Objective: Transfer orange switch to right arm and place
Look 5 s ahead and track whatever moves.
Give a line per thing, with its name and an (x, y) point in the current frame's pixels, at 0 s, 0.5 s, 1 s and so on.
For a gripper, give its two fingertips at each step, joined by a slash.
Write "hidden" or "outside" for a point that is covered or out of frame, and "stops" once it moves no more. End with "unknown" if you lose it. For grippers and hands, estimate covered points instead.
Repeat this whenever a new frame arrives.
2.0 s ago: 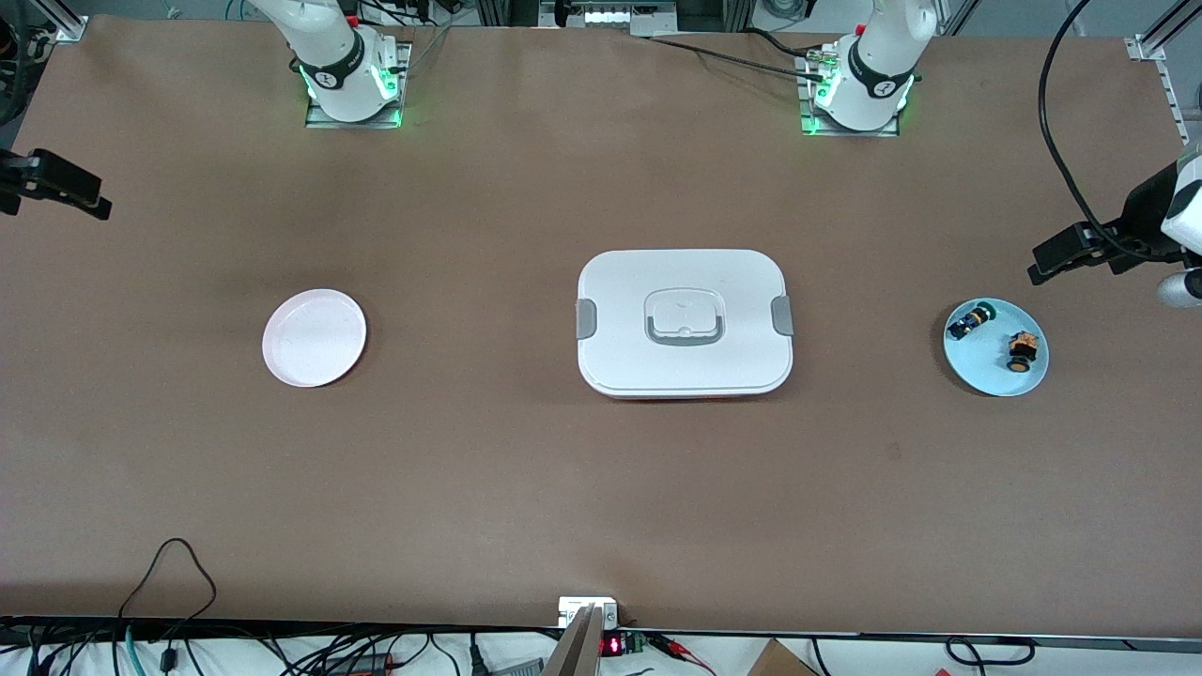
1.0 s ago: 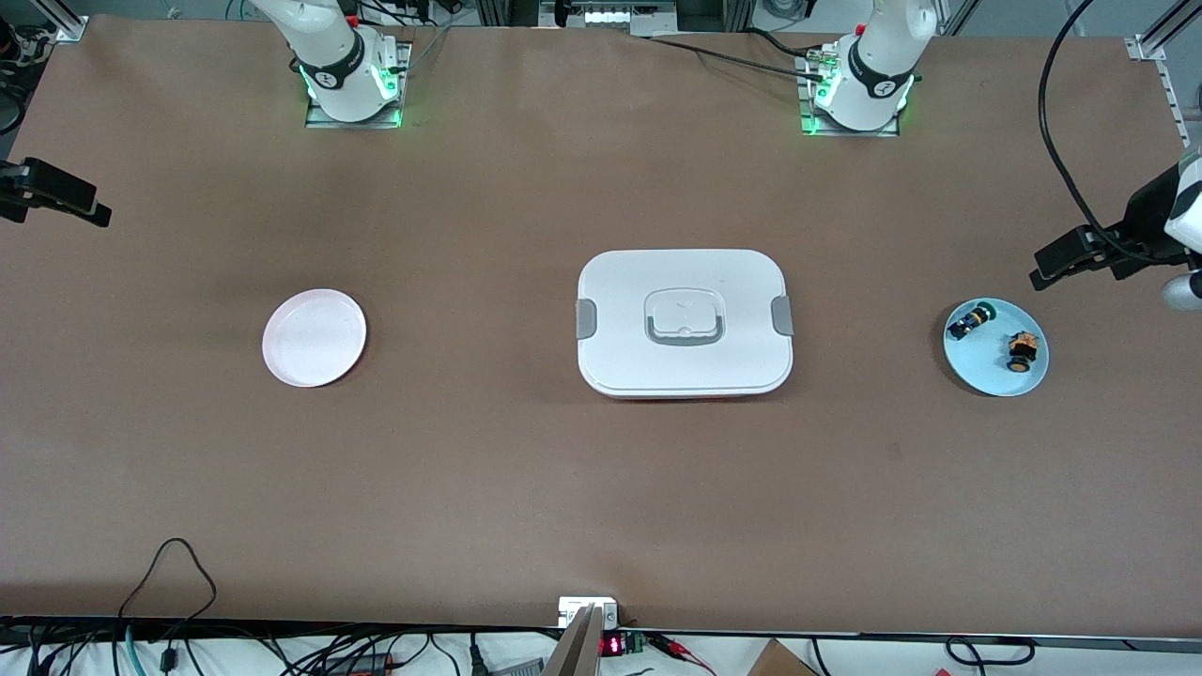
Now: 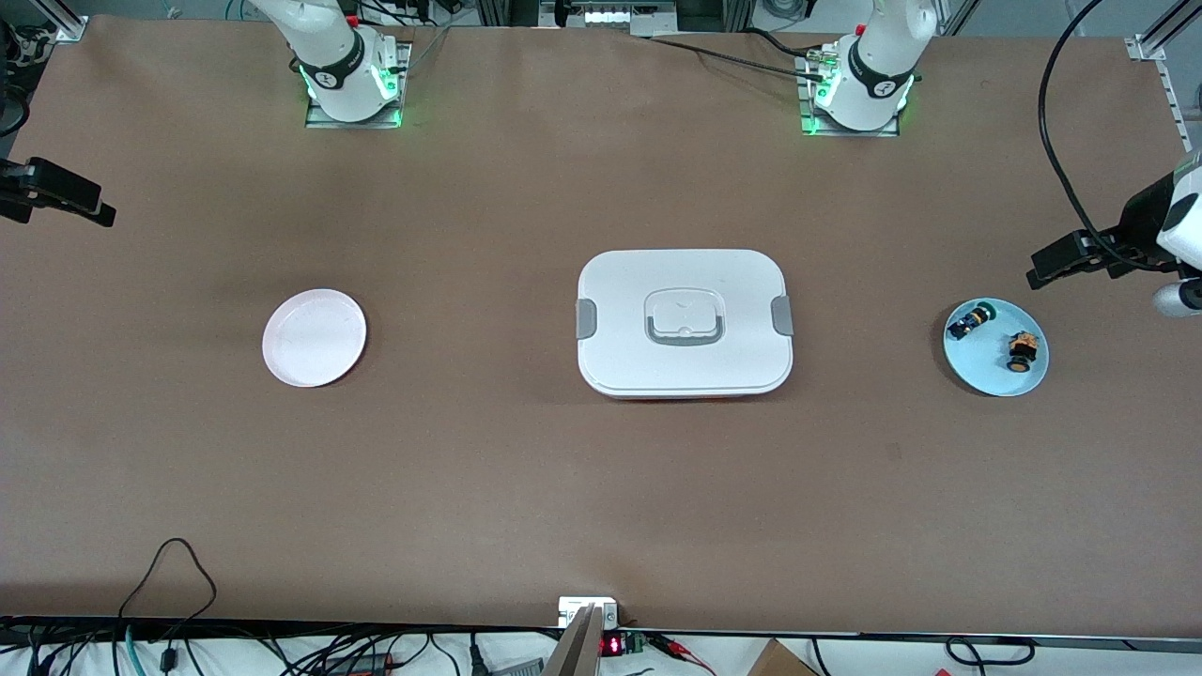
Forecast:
robot's left gripper: (1033, 281)/(1106, 272) (1028, 281)/(1101, 275) (1029, 286)/(1095, 302) (1011, 281)/(1060, 315) (1012, 288)/(1042, 332) (1019, 309)/(1027, 358) (1037, 321)/(1029, 367) (1029, 323)/(1020, 366) (1030, 326)/(1023, 369) (1024, 330)/(1017, 369) (1027, 344)/(1023, 377)
robot's right gripper: (32, 214)/(108, 219) (32, 214)/(108, 219) (31, 214)/(108, 218) (30, 212)/(107, 217) (28, 210)/(106, 215) (42, 198)/(121, 200) (11, 177)/(96, 180) (37, 211)/(119, 212) (21, 215)/(106, 219) (23, 228)/(108, 231) (29, 231)/(113, 234)

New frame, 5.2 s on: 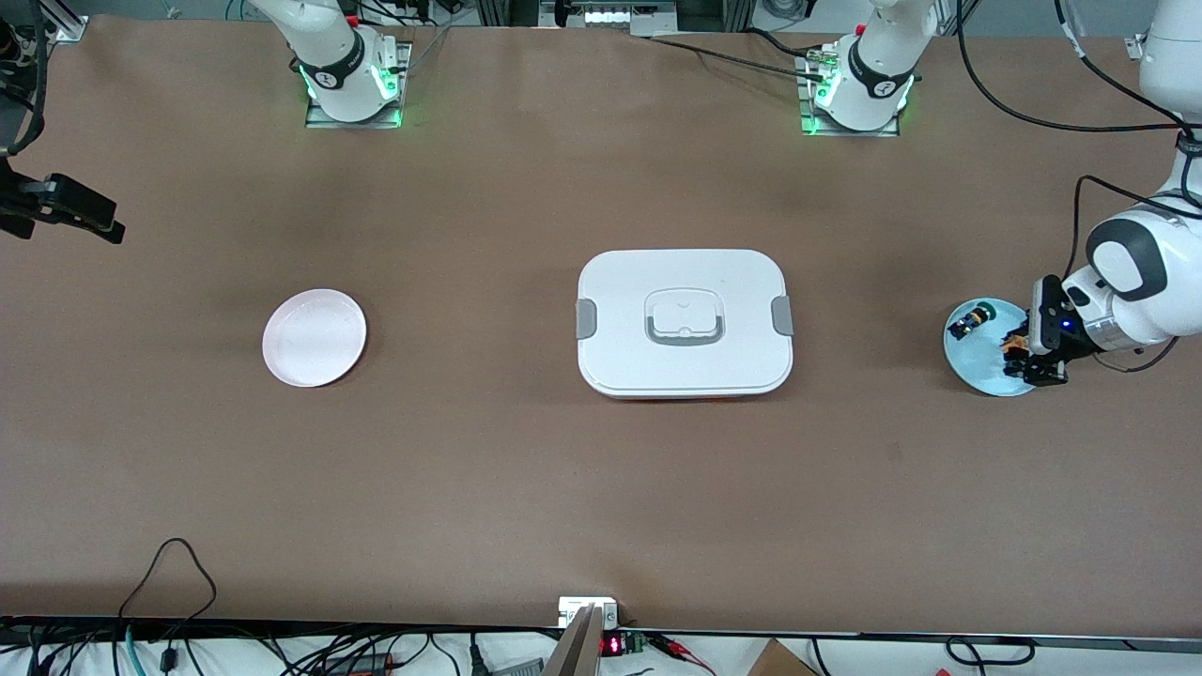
orange and black switch: (1016, 355) (936, 348) (846, 342) (713, 296) (575, 241) (490, 208) (443, 197) (434, 205) stops
robot's left gripper: (1009, 339)/(1008, 374) (927, 326)/(929, 364) (846, 318)/(852, 364) (697, 262)/(696, 313) (564, 215)/(567, 270) (479, 168)/(487, 224) (429, 165)/(440, 219) (422, 175)/(433, 230) stops
robot's right gripper: (34, 230)/(117, 236) (62, 241)/(142, 245) (59, 246)/(138, 252) (109, 264)/(179, 266) (219, 279)/(255, 277) (324, 270)/(322, 275) (358, 261)/(341, 274) (395, 228)/(387, 241) (406, 213)/(398, 229) (422, 204)/(415, 222) (428, 206)/(420, 226)

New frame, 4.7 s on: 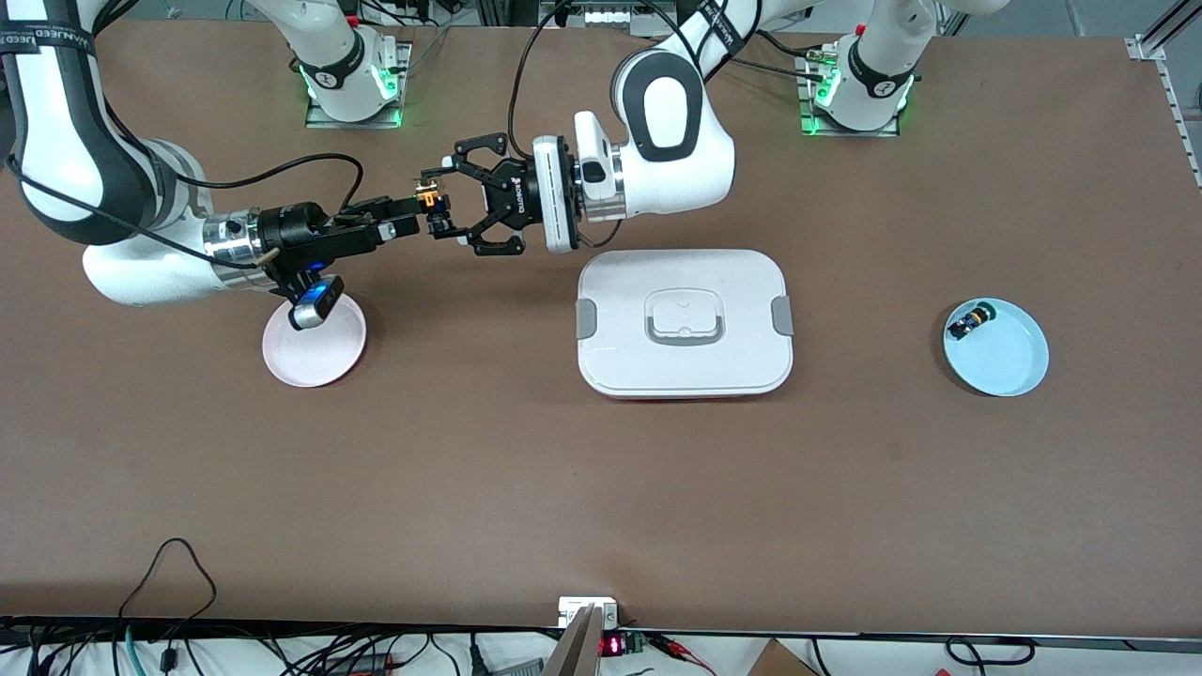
orange and black switch: (434, 208) (434, 210) (434, 212) (435, 211) (438, 209) (437, 209) (424, 202) (388, 215) (322, 264) (291, 303) (292, 322)
robot's left gripper: (422, 177)/(434, 232) (423, 178)/(434, 232) (423, 179)/(435, 234) (423, 181)/(435, 236) (422, 180)/(436, 240) (489, 236)/(513, 308) (689, 328)/(726, 389) (833, 361)/(879, 414) (928, 314)/(980, 364) (1004, 249)/(1075, 272) (1012, 230)/(1088, 218)
robot's right gripper: (425, 204)/(418, 222) (430, 210)/(423, 231) (444, 210)/(439, 221) (447, 213)/(443, 218) (447, 212)/(442, 216) (453, 214)/(448, 215) (444, 203)/(443, 197) (394, 221)/(402, 204) (306, 277)/(319, 254) (284, 322)/(294, 298) (286, 339)/(292, 316)

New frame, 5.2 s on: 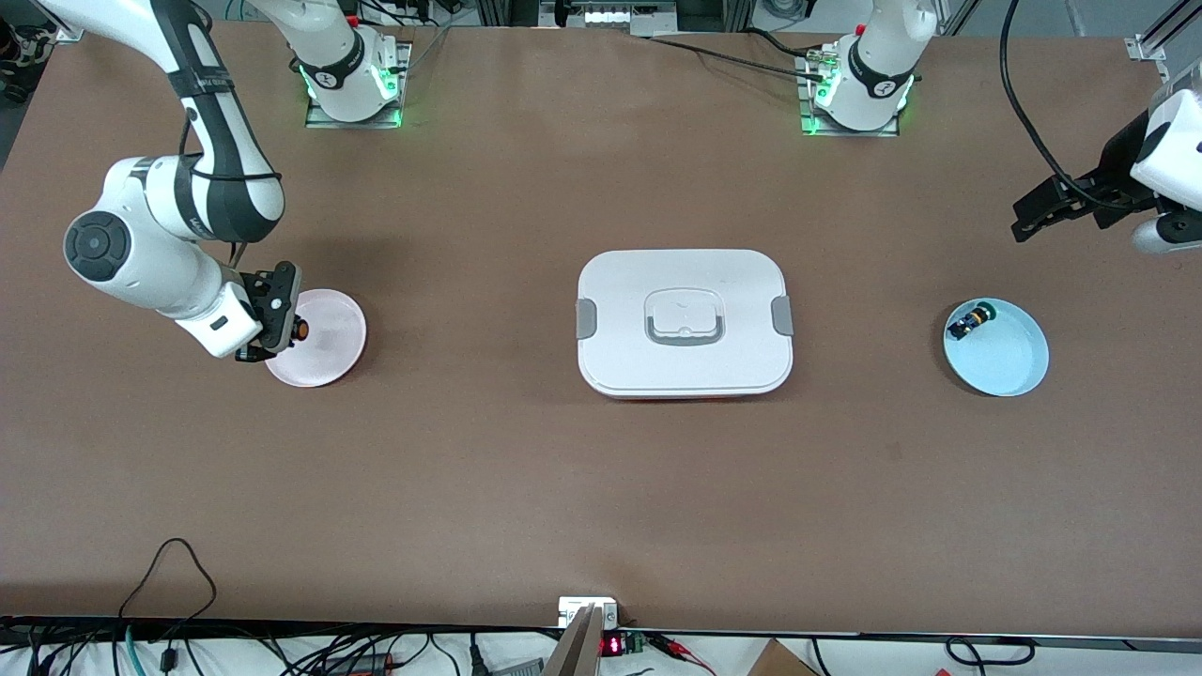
orange and black switch: (289, 327) (300, 332) (311, 330) stops
robot's right gripper: (284, 344)/(290, 321) (298, 347)/(302, 325) (310, 343)/(314, 323) (313, 344)/(317, 323) (293, 360)/(308, 314) (238, 343)/(279, 302) (230, 296)/(289, 286) (93, 266)/(164, 269) (47, 222)/(129, 225) (58, 222)/(137, 225) (57, 210)/(137, 213)

